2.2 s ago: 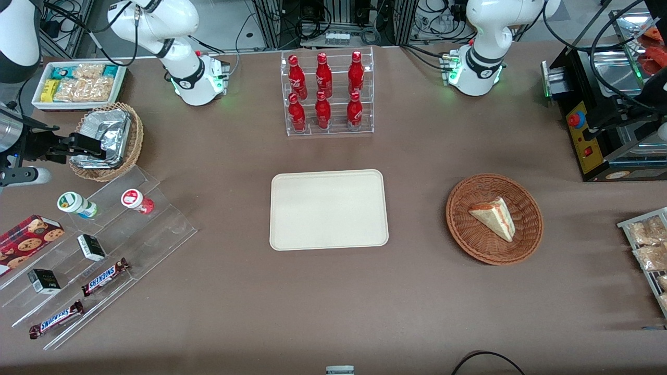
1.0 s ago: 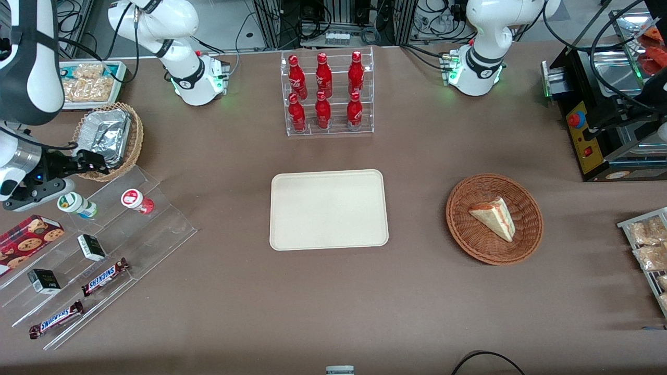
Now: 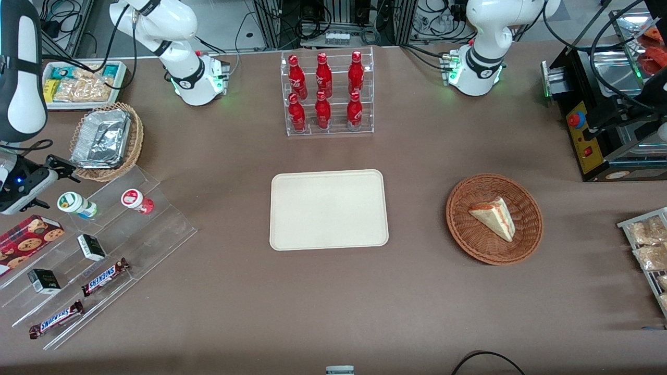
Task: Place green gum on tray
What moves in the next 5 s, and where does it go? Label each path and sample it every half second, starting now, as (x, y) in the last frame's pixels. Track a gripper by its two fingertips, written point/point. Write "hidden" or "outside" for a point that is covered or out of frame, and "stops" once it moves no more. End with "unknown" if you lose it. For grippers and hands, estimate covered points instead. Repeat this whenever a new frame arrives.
white gum bottle with green label: (76, 204) (76, 204) (76, 204) (77, 204) (90, 203) (103, 202) hidden hidden hidden hidden hidden
gripper: (48, 205)/(77, 182) (52, 210)/(80, 187) (58, 212)/(84, 190) (67, 211)/(83, 197) (60, 211)/(77, 197) (85, 210)/(101, 195) (157, 202)/(175, 190) (231, 194)/(250, 186) (288, 196)/(306, 192) (321, 201)/(338, 199) (317, 211)/(334, 208)

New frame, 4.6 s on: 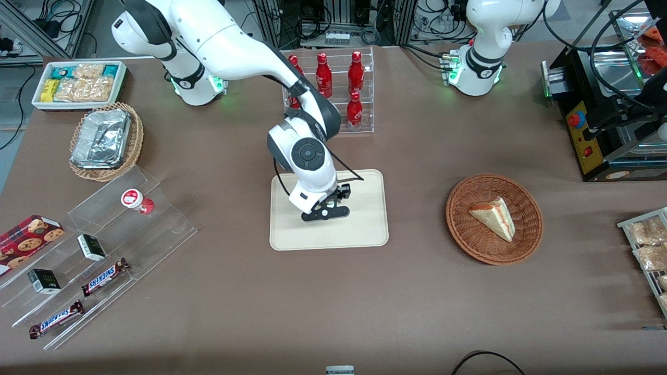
gripper: (321, 203)/(338, 200) (317, 211)/(334, 209) (319, 214)/(336, 212) (314, 215)/(341, 211) (313, 215)/(341, 211) (298, 201)/(328, 195) (257, 202)/(288, 193) (195, 216)/(226, 204) (129, 212)/(163, 202) (82, 189)/(117, 182) (58, 166)/(95, 159)

